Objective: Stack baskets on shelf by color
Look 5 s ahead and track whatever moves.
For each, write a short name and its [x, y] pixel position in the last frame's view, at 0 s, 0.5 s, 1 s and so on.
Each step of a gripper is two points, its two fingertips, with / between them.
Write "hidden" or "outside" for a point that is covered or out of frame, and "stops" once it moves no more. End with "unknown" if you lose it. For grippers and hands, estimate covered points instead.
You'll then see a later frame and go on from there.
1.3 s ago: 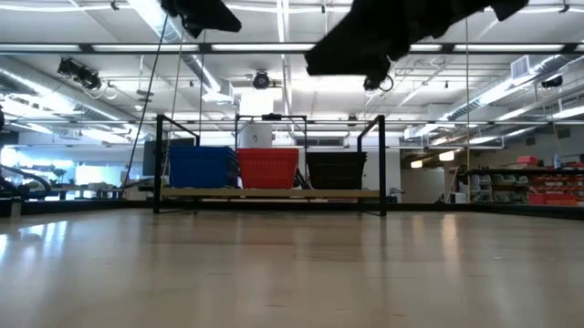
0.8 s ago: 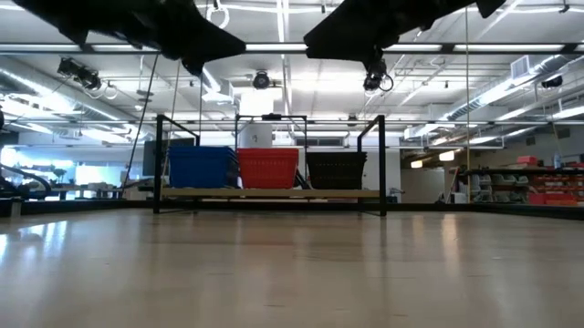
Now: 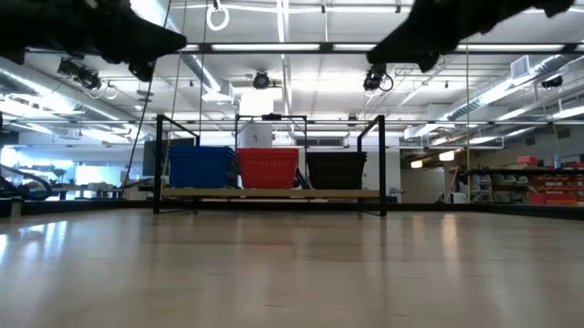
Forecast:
robot's left gripper: [187, 41]/[187, 40] [154, 47]/[153, 47] [143, 50]/[143, 50] [142, 53]/[141, 53] [146, 62]/[146, 62] [152, 77]/[152, 77] stops
robot's right gripper: [366, 58]/[366, 60] [423, 60]/[422, 61] [446, 65]/[445, 65] [437, 84]/[437, 84] [443, 64]/[443, 64] [441, 82]/[441, 82] stops

